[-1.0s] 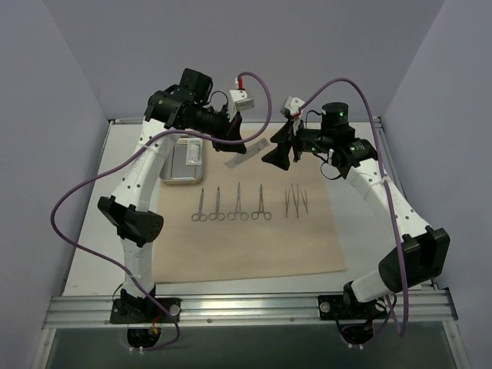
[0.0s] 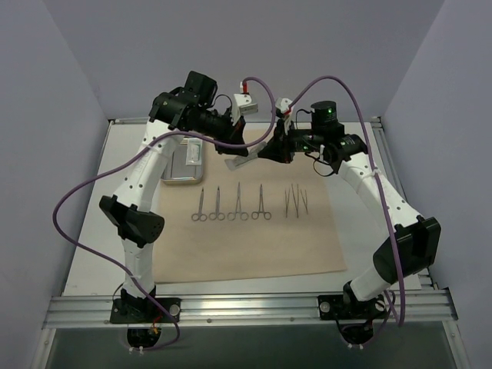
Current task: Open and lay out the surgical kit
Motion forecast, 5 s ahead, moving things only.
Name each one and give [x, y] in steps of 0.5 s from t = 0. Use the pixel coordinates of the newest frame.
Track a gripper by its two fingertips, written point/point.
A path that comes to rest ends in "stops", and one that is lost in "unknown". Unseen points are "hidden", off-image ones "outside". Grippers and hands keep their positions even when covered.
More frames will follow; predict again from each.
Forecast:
clear suture packet with green print: [247, 156] [263, 149] [268, 158] [270, 162] stops
clear suture packet with pale label: [194, 151] [194, 151] [194, 151] [194, 151] [194, 151] [194, 151] [194, 151] [193, 151] [188, 154] [185, 137] [224, 150]
robot's left gripper: [248, 154]/[248, 154] [220, 136]/[237, 149] [200, 137]/[221, 146] [199, 134]/[220, 143] [191, 133]/[213, 141] [176, 150]/[192, 152] [181, 154]/[198, 155] [192, 155]/[192, 155] [184, 156]/[184, 156] [181, 137]/[181, 137] [215, 151]/[215, 151]
robot's right gripper: [258, 155]/[259, 152] [272, 152]/[273, 151] [274, 160]/[275, 161] [277, 164]/[279, 166] [280, 160]/[291, 165] [293, 144]/[308, 149] [295, 153]/[310, 158] [297, 153]/[312, 157] [297, 153]/[313, 157] [293, 147]/[308, 150] [266, 143]/[281, 129]

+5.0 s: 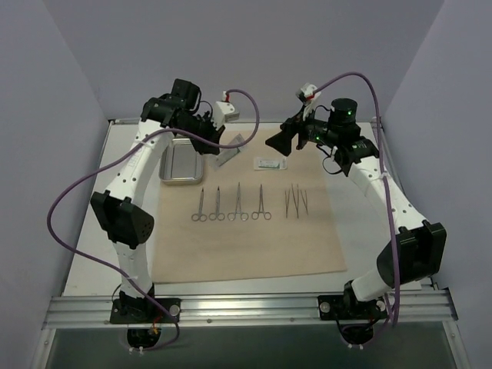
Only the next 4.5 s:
clear suture packet with pale label: [228, 151] [240, 163] [243, 165] [244, 157] [237, 155] [226, 157] [230, 161] stops
robot's left gripper: [218, 152]/[218, 152] [235, 164]/[235, 164] [237, 165]/[237, 165] [227, 153]/[236, 171] [193, 136]/[213, 148] [189, 139]/[209, 148] [189, 138]/[209, 148] [189, 138]/[210, 148] [189, 138]/[210, 148] [167, 135]/[191, 142]
robot's right gripper: [266, 141]/[280, 126] [260, 160]/[267, 145] [251, 166]/[254, 158] [251, 158]/[252, 156] [255, 153]/[256, 154] [231, 158]/[232, 159] [233, 164]/[235, 165] [233, 160]/[243, 164] [236, 153]/[255, 159] [298, 100]/[322, 109]

